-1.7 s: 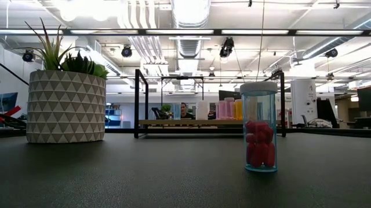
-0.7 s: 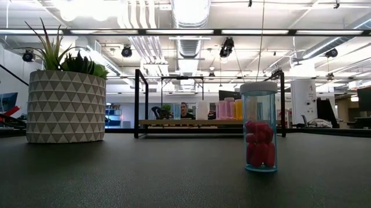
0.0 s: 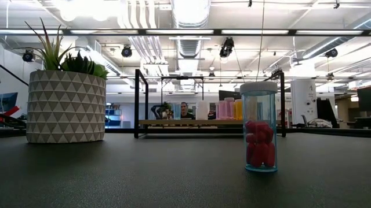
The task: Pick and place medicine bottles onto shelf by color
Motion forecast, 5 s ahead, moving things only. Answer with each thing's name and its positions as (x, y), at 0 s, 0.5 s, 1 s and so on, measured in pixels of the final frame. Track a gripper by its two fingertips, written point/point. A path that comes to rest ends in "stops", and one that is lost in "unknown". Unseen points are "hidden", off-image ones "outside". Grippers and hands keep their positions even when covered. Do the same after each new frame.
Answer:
blue bottle with magenta pills: hidden hidden hidden hidden hidden (180, 33) (180, 68) (177, 93) (174, 109) (178, 110) (178, 110)
left gripper: outside outside outside outside outside (174, 30)/(178, 22) (176, 64)/(181, 59) (175, 89)/(180, 87) (173, 103)/(178, 104) (176, 105)/(181, 105) (175, 105)/(181, 105)
right gripper: outside outside outside outside outside outside (237, 24)/(241, 29) (233, 30)/(238, 35) (233, 39)/(239, 43) (224, 33)/(230, 37) (224, 34)/(230, 38)

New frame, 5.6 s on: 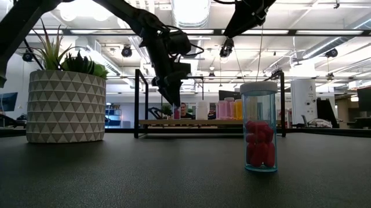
left gripper: (173, 106)/(180, 107) (174, 80)/(179, 77) (175, 55)/(179, 47) (167, 32)/(169, 18) (153, 21)/(155, 2) outside outside outside outside outside outside
right gripper: (224, 34)/(230, 38) (222, 24)/(228, 32) (220, 14)/(227, 27) (221, 5)/(229, 19) (225, 0)/(232, 13) outside outside outside outside outside outside

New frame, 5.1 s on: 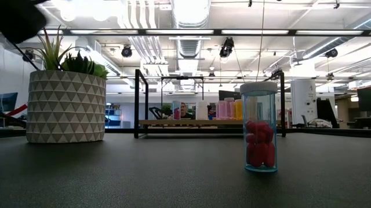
left gripper: outside outside outside (160, 108)/(169, 109) (159, 114)/(165, 116) (160, 114)/(169, 116) (164, 99)/(174, 94) outside outside outside outside
right gripper: outside outside outside outside outside outside outside (230, 16)/(236, 28) (197, 30)/(206, 43) (175, 69)/(188, 77) (162, 95)/(174, 97)

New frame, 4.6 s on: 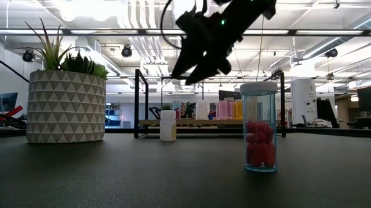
white bottle with yellow label: (168, 126) (168, 126) (166, 125) (176, 125) (174, 125) (172, 125) (177, 112) (200, 100) (205, 102) (205, 105) (205, 107)
right gripper: (173, 77)/(186, 84) (159, 100)/(170, 101) (157, 109)/(170, 113) (155, 108)/(167, 114) (163, 114)/(176, 116) (166, 117)/(179, 118) (171, 103)/(184, 104) (194, 93)/(206, 95) (199, 97)/(211, 98) (200, 100)/(211, 101) (200, 102)/(211, 103)

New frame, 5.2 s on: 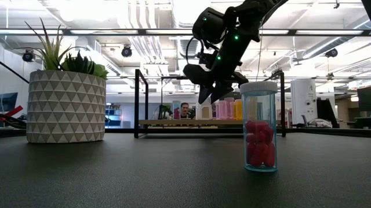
right gripper: (200, 103)/(211, 103) (198, 101)/(209, 101) (195, 89)/(208, 90) (193, 69)/(206, 72) (206, 40)/(214, 51) (242, 47)/(248, 45) outside outside (253, 71)/(249, 65) (262, 80)/(235, 86) (272, 93)/(236, 101)

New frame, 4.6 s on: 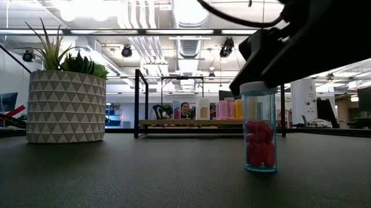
blue bottle with red pills: (260, 127) (256, 127) (254, 127) (225, 124) (184, 117) (180, 115) (186, 122) (190, 126) stops
right gripper: (265, 83)/(231, 92) (273, 94)/(237, 102) (262, 95)/(241, 102) (228, 100)/(220, 105) (182, 103)/(190, 106) (178, 103)/(186, 107) (183, 110)/(192, 113) (185, 114)/(195, 117) (185, 109)/(195, 112) (192, 83)/(201, 88) (211, 41)/(217, 49)

